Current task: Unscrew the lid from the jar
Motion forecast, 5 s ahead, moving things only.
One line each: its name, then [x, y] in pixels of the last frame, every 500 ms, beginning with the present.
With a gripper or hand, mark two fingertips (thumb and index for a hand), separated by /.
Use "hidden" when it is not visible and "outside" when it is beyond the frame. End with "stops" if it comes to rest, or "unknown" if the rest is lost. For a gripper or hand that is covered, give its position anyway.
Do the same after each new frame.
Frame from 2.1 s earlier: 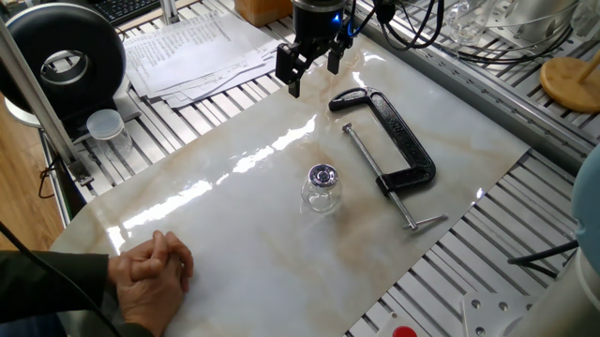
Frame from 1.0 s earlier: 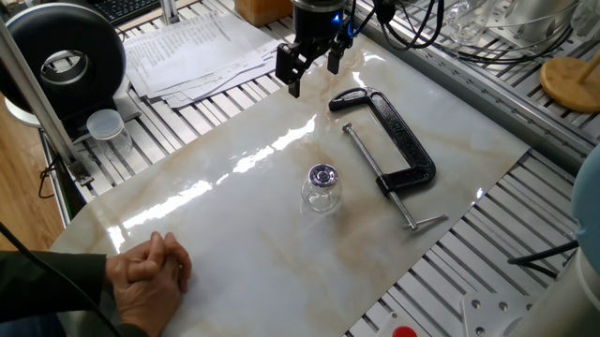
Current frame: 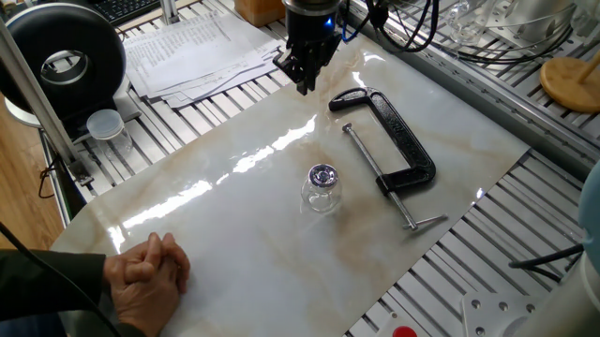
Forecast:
silver metal lid: [322, 176] [322, 176] [321, 164] [319, 138] [319, 125] stops
clear glass jar: [322, 192] [322, 192] [320, 180] [318, 153] [318, 141] stops
hand on the left: [157, 264]/[182, 290] [186, 253]/[212, 235] [192, 237]/[206, 239] [188, 241]/[195, 248] [199, 238]/[204, 243] [226, 234]/[230, 235] [253, 229]/[256, 226] [255, 208]/[261, 209] [257, 189]/[264, 191] [257, 181]/[265, 180] [253, 174]/[262, 168]
hand on the right: [120, 259]/[153, 235] [153, 262]/[208, 243] [260, 207]/[307, 207] [294, 163]/[333, 160] [281, 177]/[314, 175] [255, 207]/[282, 204] [228, 236]/[249, 233] [238, 217]/[259, 216] [253, 197]/[271, 200] [271, 172]/[298, 175] [295, 133]/[340, 134]
gripper: [305, 91]/[305, 91] [301, 104]/[302, 104] [306, 114]/[307, 114] [314, 111]/[314, 110] [317, 85]/[317, 84] [312, 76]/[312, 75] [320, 71]/[320, 71] [312, 77]/[315, 71] [315, 86]/[323, 59] [317, 95]/[323, 66] [310, 98]/[321, 69]

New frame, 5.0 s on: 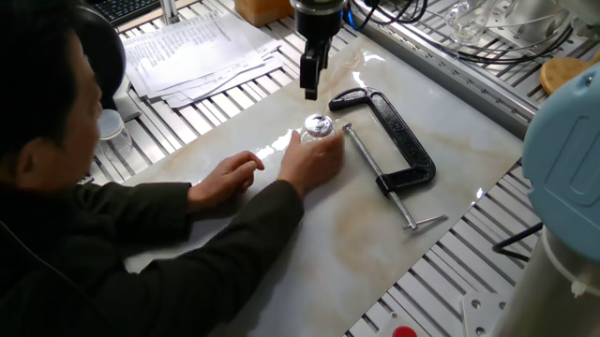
silver metal lid: [319, 125] [287, 138] [282, 134] [275, 130] [285, 133] [295, 137] [298, 138] [294, 135] stops
clear glass jar: [318, 141] [288, 153] [283, 149] [278, 145] [287, 149] [296, 152] [298, 154] [295, 151] stops
hand on the left: [253, 174]/[262, 168] [247, 167]/[256, 155] [258, 168]/[265, 139] [261, 167]/[265, 137] [266, 167]/[273, 143] [271, 167]/[280, 149] [273, 164]/[282, 150] [270, 160]/[277, 139] stops
hand on the right: [295, 133]/[340, 134] [265, 150]/[308, 139] [262, 151]/[306, 137] [260, 152]/[300, 129] [267, 155]/[306, 139] [275, 158]/[313, 149] [276, 158]/[315, 151] [280, 159]/[313, 145] stops
gripper: [309, 98]/[321, 70] [305, 109]/[316, 81] [303, 115]/[314, 87] [304, 118]/[315, 89] [296, 126]/[309, 97] [285, 128]/[299, 99] [281, 129]/[295, 99] [283, 136]/[296, 106] [283, 142]/[296, 113] [282, 146]/[295, 118] [283, 147]/[295, 122]

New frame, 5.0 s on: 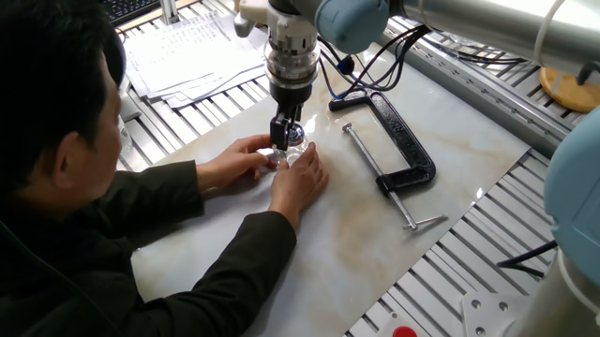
gripper: [283, 147]/[295, 121] [283, 148]/[294, 125] [286, 144]/[291, 134] [292, 139]/[292, 138] [291, 140]/[291, 140] stops

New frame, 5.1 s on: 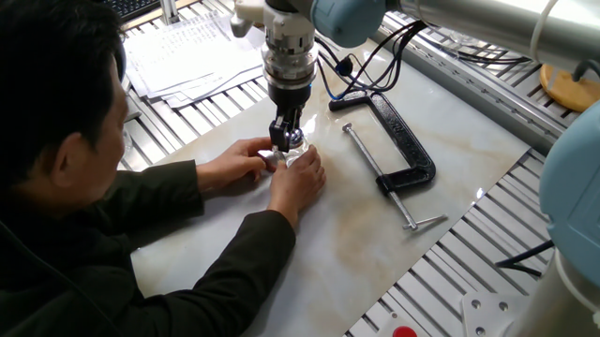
gripper: [288, 141]/[288, 141] [290, 141]/[290, 141] [290, 141]/[290, 140] [289, 139]/[289, 139] [287, 138]/[287, 137] [285, 135]/[285, 135] [281, 132]/[281, 132] [277, 134]/[277, 133] [282, 133]/[278, 131] [297, 139]/[271, 129] [309, 142]/[272, 132]

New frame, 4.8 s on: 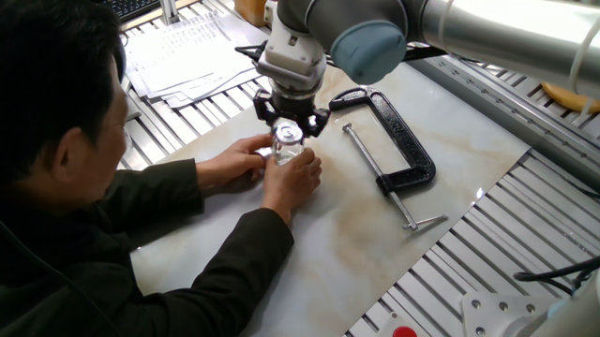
gripper: [303, 141]/[271, 130] [311, 142]/[274, 133] [306, 140]/[272, 127] [286, 134]/[267, 107] [271, 133]/[274, 105] [276, 135]/[288, 110] [277, 141]/[292, 117] [280, 145]/[295, 122] [283, 146]/[297, 123] [283, 146]/[296, 125] [283, 144]/[293, 129]

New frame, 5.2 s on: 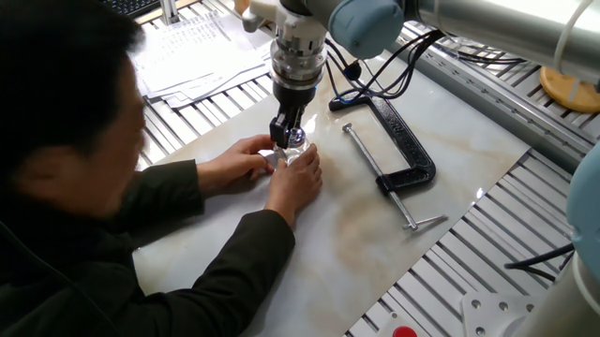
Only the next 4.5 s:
silver metal lid: [292, 137] [293, 137] [292, 137] [288, 137] [287, 136] [289, 136] [289, 135] [289, 133] [287, 128] [292, 122]
gripper: [284, 143]/[291, 131] [288, 137]/[288, 137] [291, 136]/[291, 135] [284, 138]/[284, 138] [284, 142]/[284, 141] [288, 138]/[288, 138] [282, 139]/[282, 139] [283, 141]/[282, 140] [283, 132]/[282, 132] [292, 130]/[292, 130]

